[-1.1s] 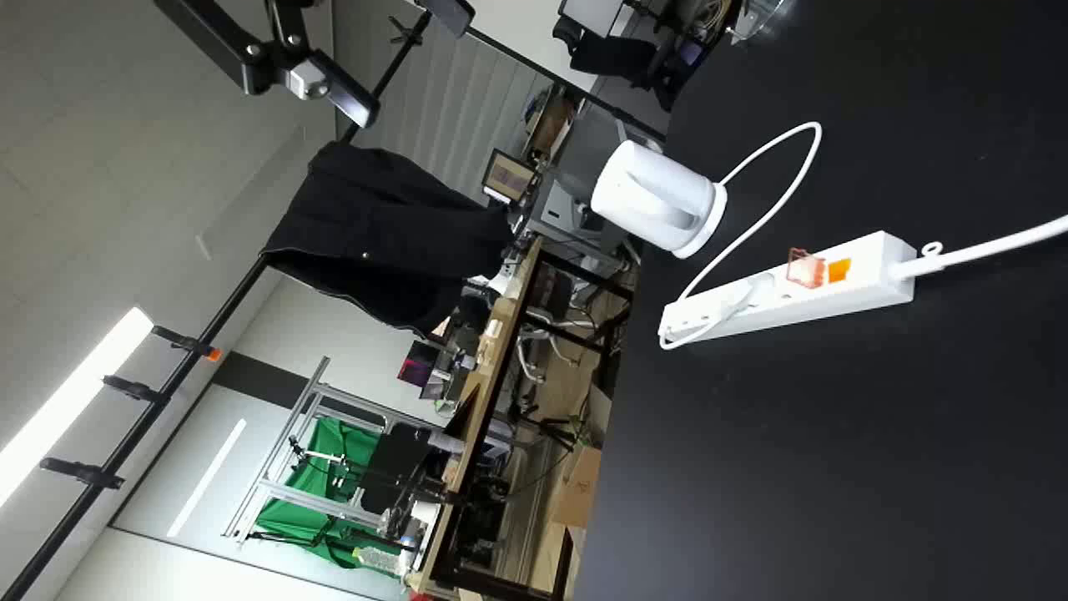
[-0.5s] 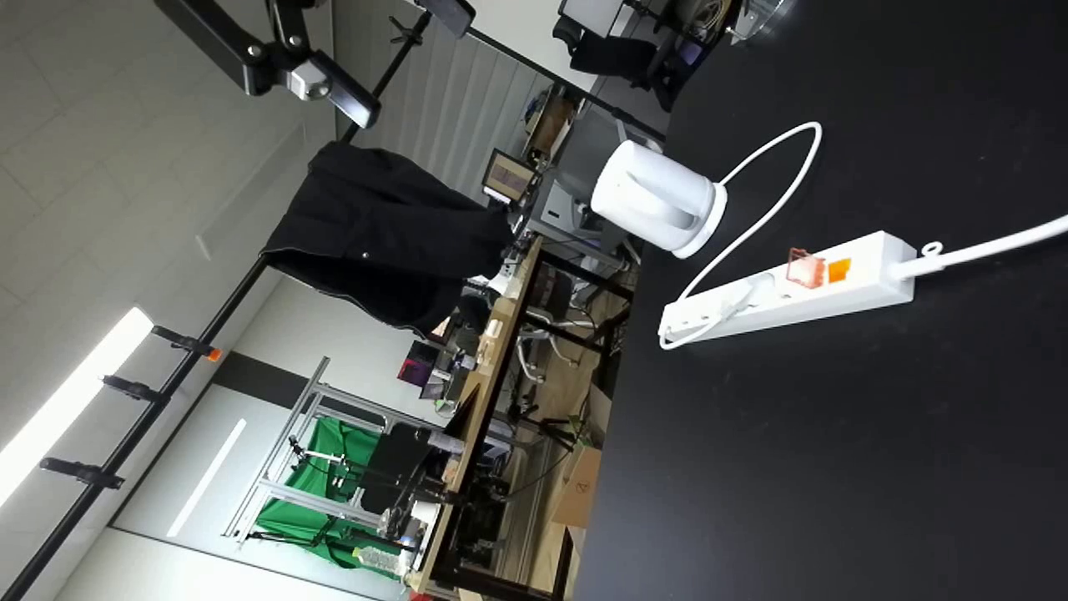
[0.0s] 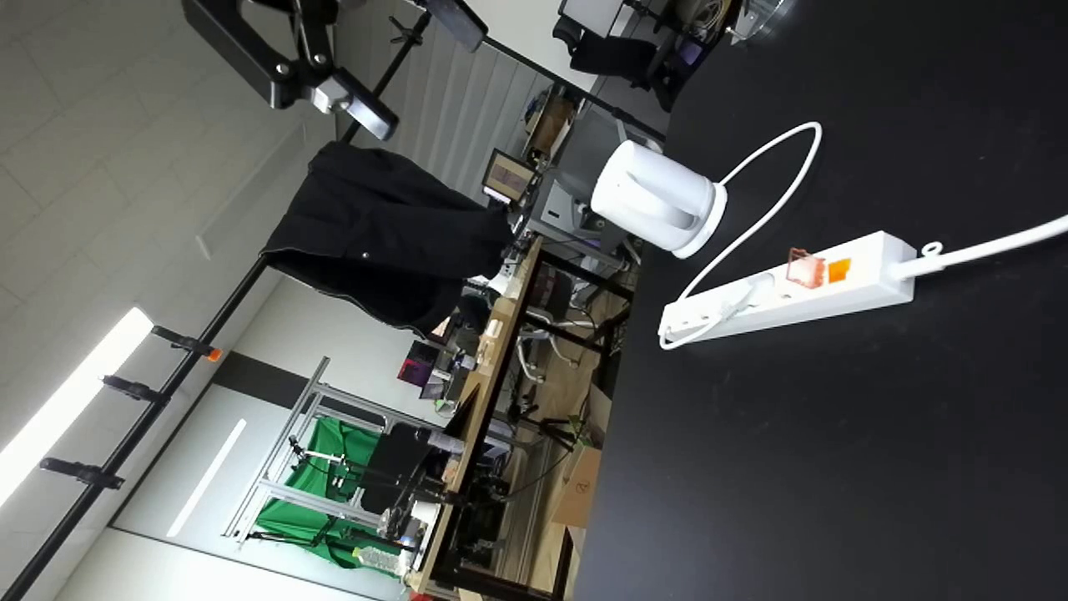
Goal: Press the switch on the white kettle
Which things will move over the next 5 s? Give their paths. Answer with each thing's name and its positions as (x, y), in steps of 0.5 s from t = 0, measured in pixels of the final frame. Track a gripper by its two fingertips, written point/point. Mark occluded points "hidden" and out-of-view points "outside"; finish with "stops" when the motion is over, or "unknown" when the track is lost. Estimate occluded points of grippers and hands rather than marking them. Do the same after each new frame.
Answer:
black two-finger gripper: (390, 130)/(479, 40) (482, 149)/(530, 86) (548, 114)/(570, 94) (566, 108)/(577, 99) (568, 111)/(577, 104) (570, 118)/(576, 112) (572, 127)/(576, 122) (579, 150)/(582, 145) (593, 162)/(597, 159) (605, 171)/(608, 168) (614, 179)/(617, 175)

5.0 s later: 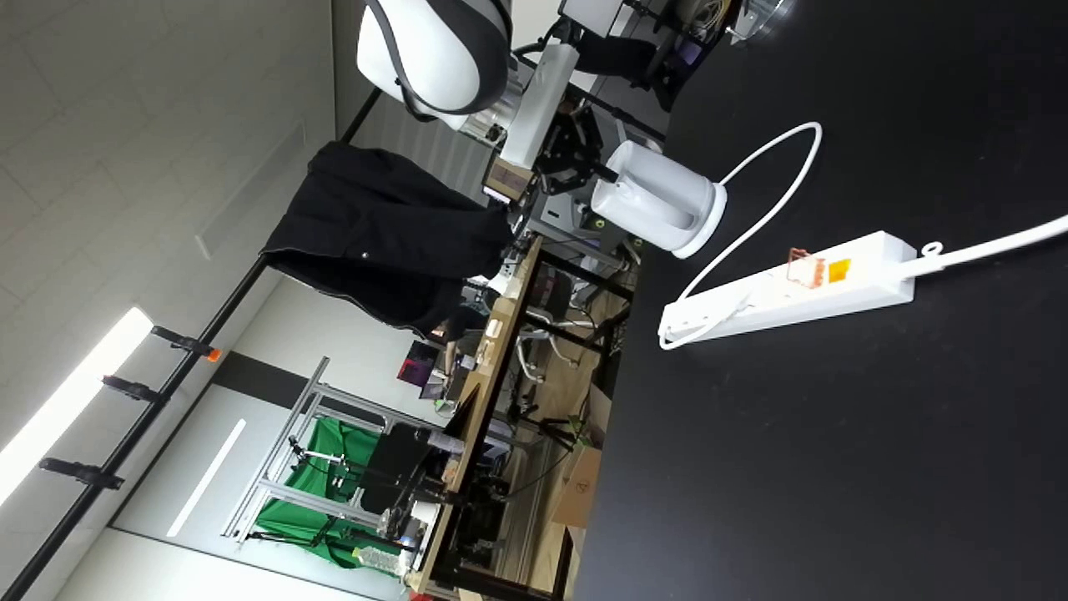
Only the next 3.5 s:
black two-finger gripper: (614, 179)/(617, 175) (617, 183)/(621, 178) (610, 184)/(613, 179) (602, 184)/(605, 179) (579, 175)/(584, 166) (519, 145)/(533, 117) (517, 115)/(543, 55) (514, 100)/(546, 23)

